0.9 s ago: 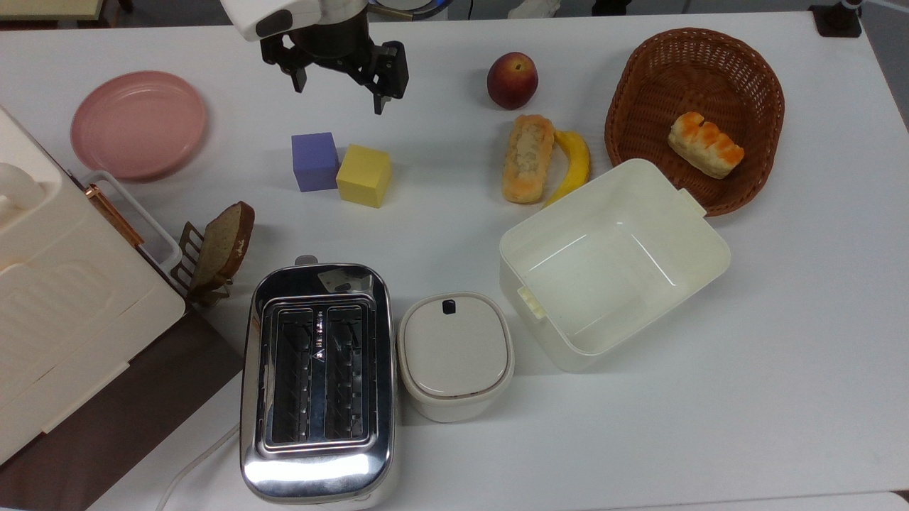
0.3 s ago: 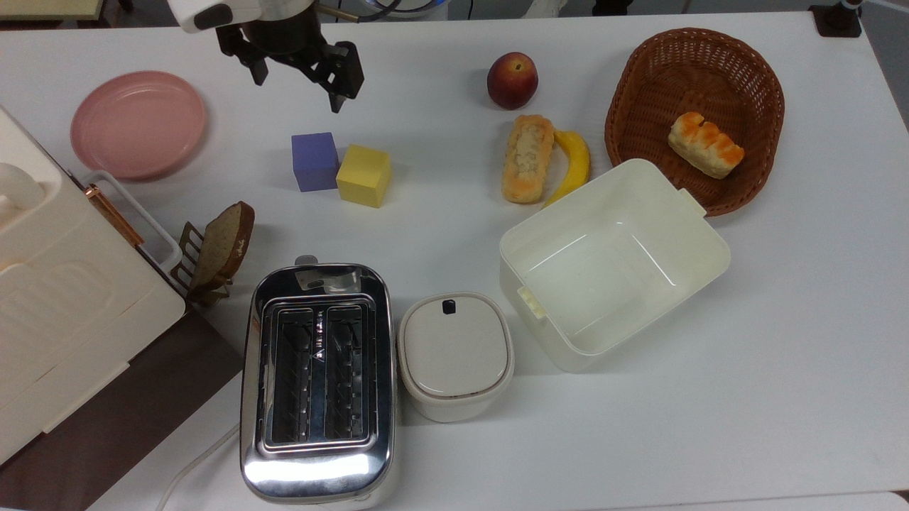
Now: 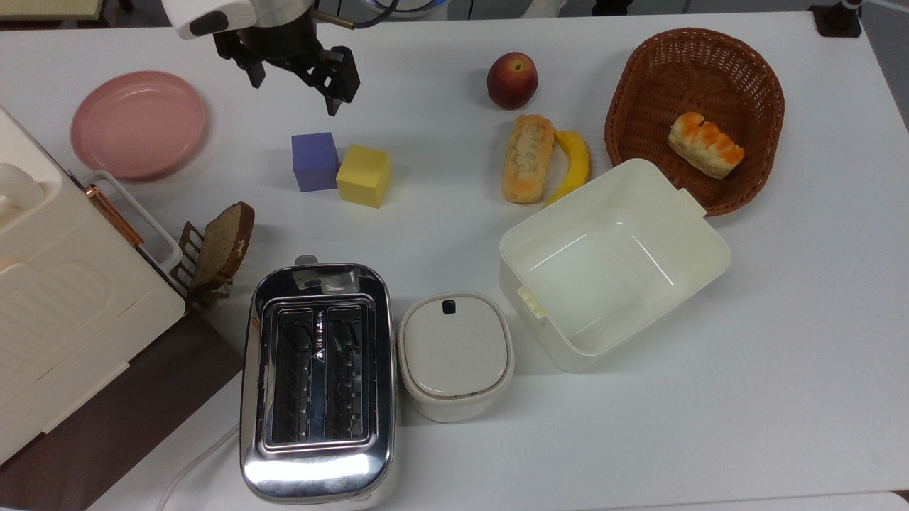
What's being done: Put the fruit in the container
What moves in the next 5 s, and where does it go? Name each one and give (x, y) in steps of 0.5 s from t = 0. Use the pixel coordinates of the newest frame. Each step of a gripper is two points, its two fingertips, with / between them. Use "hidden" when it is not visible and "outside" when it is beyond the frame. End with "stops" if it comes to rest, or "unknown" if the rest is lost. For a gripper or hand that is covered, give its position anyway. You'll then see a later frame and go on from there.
red apple: (513, 81) (513, 81) (513, 81) (513, 81) (513, 81) (513, 81) (514, 80) (546, 90) (576, 152) (569, 227) (561, 269)
gripper: (261, 82)/(330, 108) (265, 78)/(335, 97) (365, 97)/(432, 97) (441, 95)/(500, 80) (495, 76)/(544, 53) (498, 85)/(543, 63) (496, 100)/(533, 81) (514, 110)/(559, 93) (547, 156)/(607, 154) (535, 242)/(591, 258) (542, 252)/(600, 271)

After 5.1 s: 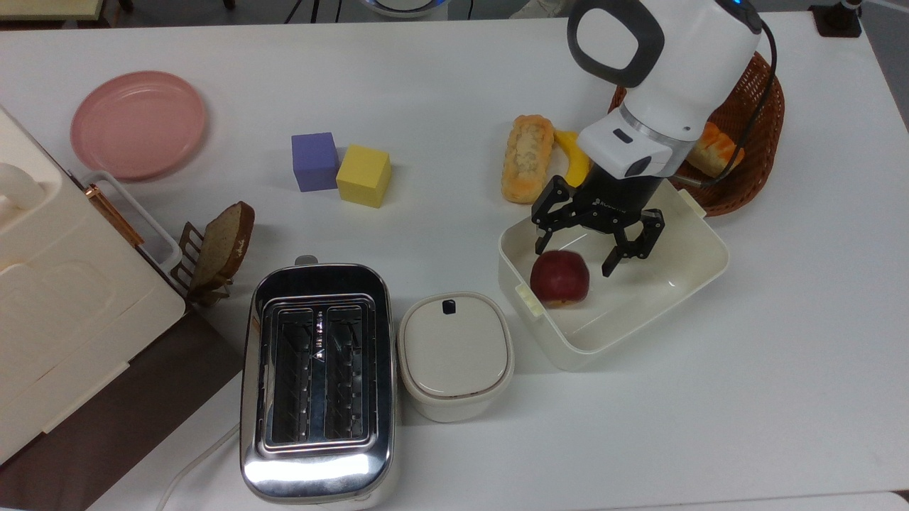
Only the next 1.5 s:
gripper: (541, 251)/(603, 272) (506, 198)/(580, 230) (352, 58)/(431, 77) (295, 67)/(372, 73)

